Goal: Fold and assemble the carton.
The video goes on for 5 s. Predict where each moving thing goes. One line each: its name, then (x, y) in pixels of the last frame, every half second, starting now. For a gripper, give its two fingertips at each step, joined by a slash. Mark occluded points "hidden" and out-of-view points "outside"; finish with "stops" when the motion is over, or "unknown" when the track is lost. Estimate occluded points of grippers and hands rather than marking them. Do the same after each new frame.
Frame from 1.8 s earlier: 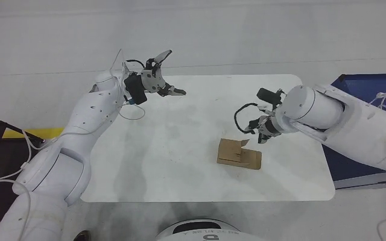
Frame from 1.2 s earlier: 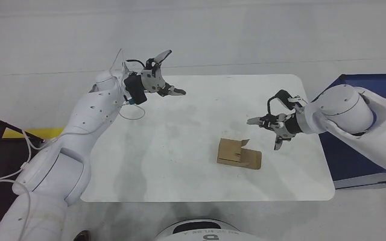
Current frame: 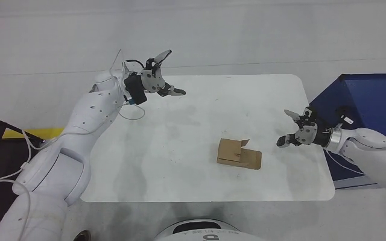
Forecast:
brown cardboard carton: (238, 154) (238, 154) (238, 154) (238, 154) (238, 154) (238, 154) (238, 148) (239, 143) (238, 137) (234, 132) (230, 127)
robot's right gripper: (286, 109)/(275, 140) (266, 100)/(272, 101) (271, 97)/(289, 97) (273, 129)/(281, 107) (270, 159)/(274, 124) (256, 184)/(253, 148) (249, 175)/(249, 151) (241, 163)/(241, 160) (249, 147)/(249, 147) (252, 146)/(252, 146) (249, 131)/(249, 130)

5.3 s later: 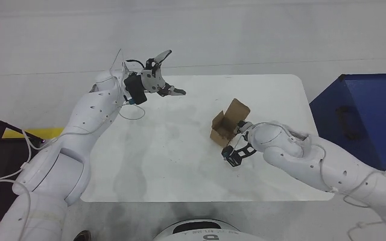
robot's left gripper: (171, 51)/(185, 95) (171, 51)/(185, 95) (171, 51)/(185, 95) (171, 51)/(185, 95) (171, 51)/(185, 95) (171, 51)/(185, 95) (171, 51)/(185, 95) (171, 51)/(185, 95) (171, 51)/(185, 95) (171, 51)/(185, 95) (189, 62)/(187, 98)
robot's right gripper: (240, 131)/(237, 127) (244, 142)/(240, 107) (249, 146)/(262, 111) (243, 147)/(257, 121) (238, 131)/(246, 122) (227, 136)/(241, 123) (225, 133)/(238, 124) (233, 127)/(233, 127) (228, 129)/(229, 121) (228, 136)/(240, 106) (243, 147)/(259, 119)

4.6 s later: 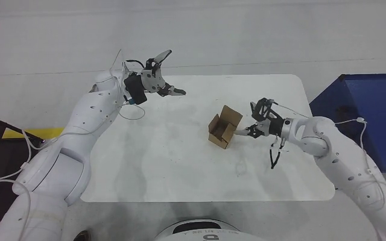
robot's left gripper: (171, 51)/(185, 95) (196, 72)/(185, 103) (203, 96)/(182, 116) (208, 118)/(181, 123) (207, 119)/(192, 121) (216, 124)/(200, 124) (220, 124)/(205, 124) (214, 124)/(213, 124) (218, 114)/(211, 115) (224, 103)/(195, 112) (220, 109)/(193, 116)
robot's right gripper: (234, 135)/(248, 106) (242, 148)/(256, 119) (241, 151)/(252, 122) (236, 152)/(247, 125) (234, 158)/(245, 132) (229, 160)/(238, 136) (226, 156)/(234, 132) (227, 154)/(235, 129) (230, 151)/(239, 123) stops

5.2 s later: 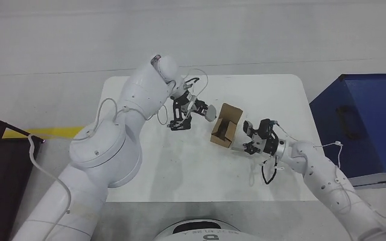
robot's left gripper: (216, 117)/(189, 120) (217, 129)/(192, 126) (220, 129)/(200, 125) (216, 123)/(202, 120) (217, 128)/(200, 124) (216, 130)/(203, 126) (216, 131)/(206, 128) (219, 130)/(207, 128) (218, 131)/(208, 129) (219, 131)/(206, 128) (229, 131)/(198, 125)
robot's right gripper: (232, 150)/(241, 124) (235, 155)/(242, 133) (231, 160)/(237, 135) (237, 159)/(249, 131) (227, 159)/(237, 135) (225, 161)/(233, 139) (224, 162)/(231, 140) (225, 161)/(232, 139) (226, 159)/(232, 138) (226, 161)/(233, 137) (246, 158)/(261, 127)

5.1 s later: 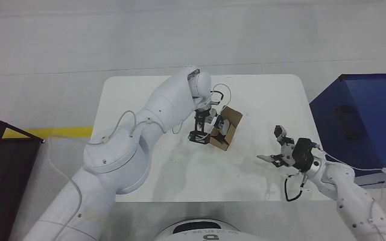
robot's left gripper: (228, 131)/(199, 126) (216, 130)/(213, 130) (219, 127)/(213, 126) (223, 118)/(193, 116) (223, 129)/(193, 123) (226, 131)/(197, 127) (229, 129)/(198, 123) (233, 99)/(203, 104) (231, 85)/(206, 108) (224, 75)/(205, 110) (233, 80)/(219, 116)
robot's right gripper: (257, 159)/(273, 127) (271, 165)/(290, 132) (268, 163)/(285, 129) (264, 157)/(277, 129) (262, 155)/(275, 128) (263, 156)/(275, 130) (263, 162)/(278, 128) (279, 154)/(297, 119) (285, 155)/(305, 118) (285, 155)/(305, 118) (255, 160)/(269, 124)

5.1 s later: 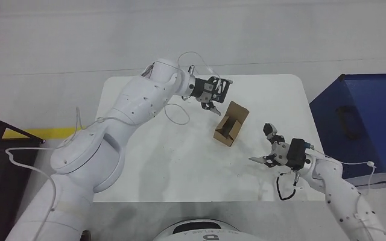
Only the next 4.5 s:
brown cardboard carton: (231, 124) (231, 125) (231, 127) (230, 128) (226, 132) (223, 136) stops
robot's left gripper: (232, 80)/(219, 116) (235, 95)/(218, 126) (238, 104)/(219, 133) (241, 105)/(219, 133) (238, 108)/(216, 132) (227, 127)/(226, 127) (231, 118)/(221, 127) (212, 63)/(204, 100) (207, 67)/(205, 106) (207, 73)/(203, 112)
robot's right gripper: (249, 161)/(263, 125) (243, 156)/(256, 123) (245, 155)/(258, 123) (242, 151)/(259, 121) (240, 146)/(259, 118) (243, 130)/(260, 113) (236, 134)/(254, 113) (235, 140)/(251, 117) (234, 136)/(255, 109) (229, 132)/(250, 107)

